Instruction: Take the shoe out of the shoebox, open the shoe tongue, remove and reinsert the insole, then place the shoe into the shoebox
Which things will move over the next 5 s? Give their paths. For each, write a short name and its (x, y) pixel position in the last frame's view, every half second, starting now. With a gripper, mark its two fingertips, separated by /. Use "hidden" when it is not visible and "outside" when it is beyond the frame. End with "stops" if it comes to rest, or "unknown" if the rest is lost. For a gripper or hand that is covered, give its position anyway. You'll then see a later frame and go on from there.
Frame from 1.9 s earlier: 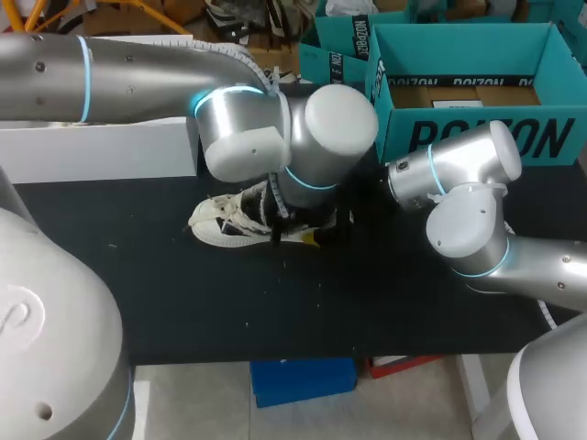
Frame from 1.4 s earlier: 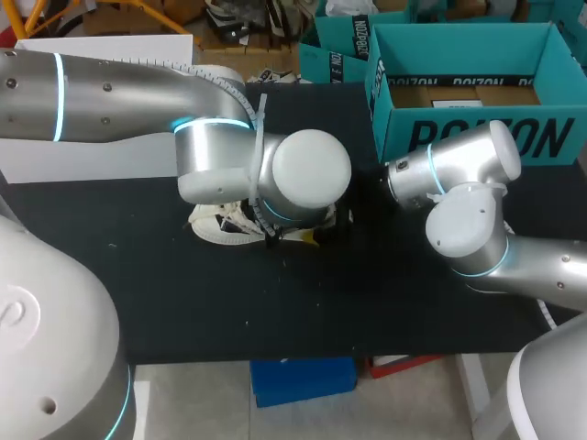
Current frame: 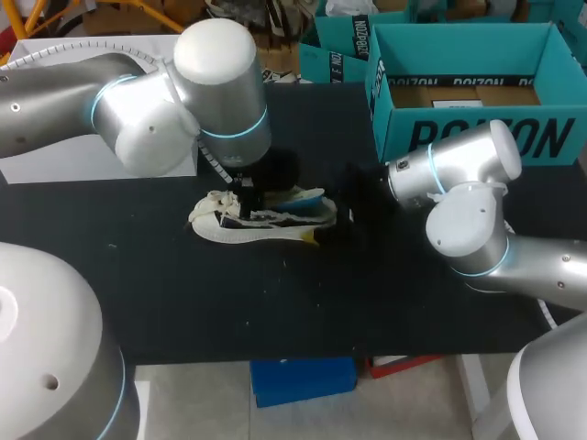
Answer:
blue and white insole: (271, 213) (272, 216) (272, 217) (272, 218) (273, 217) (275, 216) (286, 201) (305, 183) (311, 180) (313, 173) (324, 130)
robot's left gripper: (260, 210)/(260, 210) (282, 204)/(277, 227) (293, 200)/(287, 229) (299, 207)/(295, 228) (299, 217)/(299, 219) (294, 217)/(294, 218) (302, 199)/(302, 200) (312, 174)/(311, 175) (309, 164)/(308, 165) (310, 155)/(309, 156) (312, 100)/(311, 101)

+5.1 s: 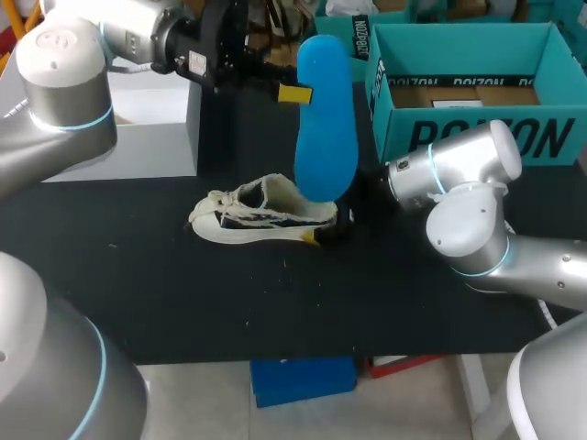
blue and white insole: (327, 122) (328, 117) (329, 111) stops
robot's left gripper: (312, 93)/(311, 94) (312, 74)/(310, 75) stops
robot's right gripper: (301, 237)/(303, 207) (301, 237)/(303, 207) (303, 239)/(306, 208) (316, 224)/(318, 192) (312, 203)/(312, 171) (305, 206)/(305, 173) (302, 208)/(302, 175) (301, 205)/(302, 172) (310, 209)/(311, 173) (316, 215)/(318, 179) (320, 220)/(322, 184)

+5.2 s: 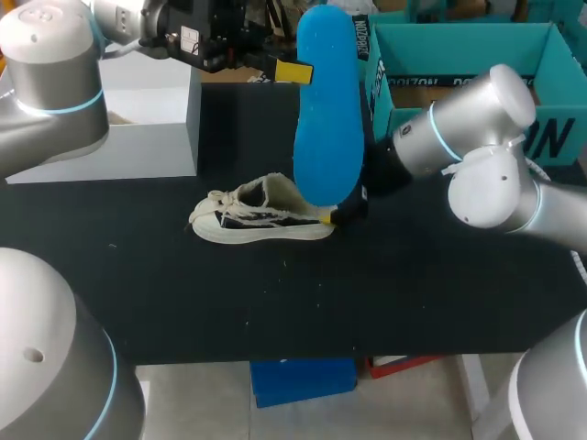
black and cream canvas sneaker: (262, 214) (262, 214) (262, 214) (262, 214) (262, 214) (262, 214) (262, 214) (262, 214) (263, 211) (264, 208) (292, 179)
robot's right gripper: (320, 222)/(323, 188) (320, 228)/(323, 194) (320, 230)/(323, 196) (325, 218)/(326, 184) (310, 204)/(310, 173) (293, 202)/(292, 171) (282, 204)/(280, 174) (278, 206)/(278, 181) (278, 197)/(278, 194) (278, 196)/(278, 195) (300, 163)/(301, 161)

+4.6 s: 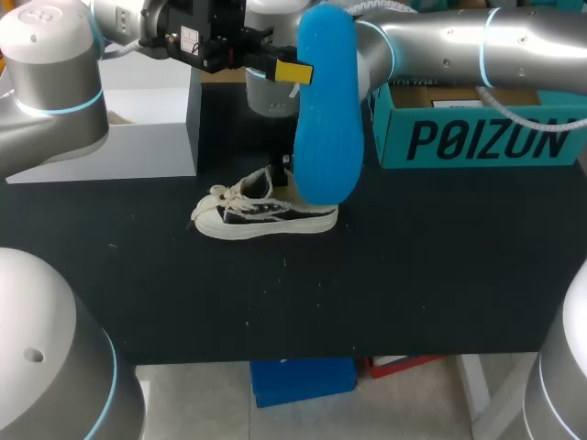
black and cream canvas sneaker: (264, 207) (299, 172) (314, 164) (302, 172) (295, 182) (293, 192) (296, 200) (298, 207) stops
robot's right gripper: (279, 192)/(279, 191) (308, 158)/(308, 157) (322, 147)/(323, 146) (315, 161)/(316, 160) (308, 176)/(310, 176) (309, 193)/(310, 193) (311, 208)/(313, 208) (302, 201)/(328, 199) (305, 162)/(350, 170) (327, 150)/(367, 170) (335, 138)/(366, 168)

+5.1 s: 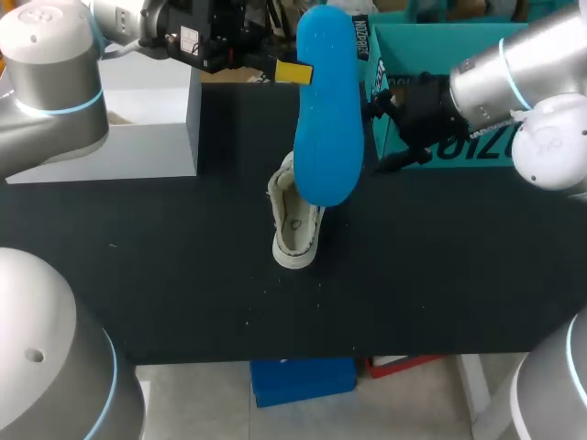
blue and white insole: (329, 108) (329, 108) (329, 111) (319, 122) (297, 151) (282, 196) (266, 240) (255, 259) (253, 260) (261, 255) (274, 252)
robot's left gripper: (312, 73)/(311, 73) (312, 73)/(311, 73) (312, 73)/(311, 73) (306, 100)/(304, 102) (289, 122)/(288, 125) (287, 151)/(286, 153) (250, 251)/(248, 253) (238, 292)/(237, 293) (240, 279)/(240, 281) (244, 280)/(244, 281) (262, 284)/(262, 285)
robot's right gripper: (338, 135)/(367, 167) (342, 132)/(360, 165) (348, 129)/(352, 162) stops

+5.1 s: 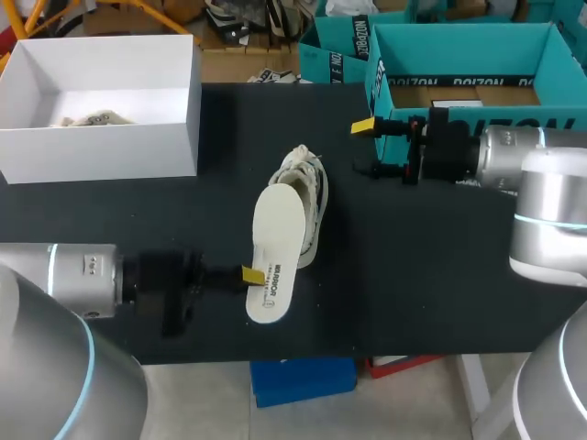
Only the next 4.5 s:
blue and white insole: (276, 251) (286, 219) (296, 187) (300, 180) stops
robot's left gripper: (263, 279)/(263, 280) (274, 229)/(273, 230) (287, 208)/(287, 209) (291, 207)/(291, 208) (291, 207)/(291, 208) (291, 207)/(291, 207) (291, 207)/(291, 207) (291, 207)/(291, 207) (288, 203)/(285, 207) (271, 180)/(248, 197)
robot's right gripper: (351, 130)/(351, 162) (351, 130)/(351, 163) (351, 130)/(351, 163) (351, 130)/(351, 163) (338, 135)/(341, 163) (319, 143)/(323, 167) (304, 149)/(307, 171) (300, 161)/(301, 167) stops

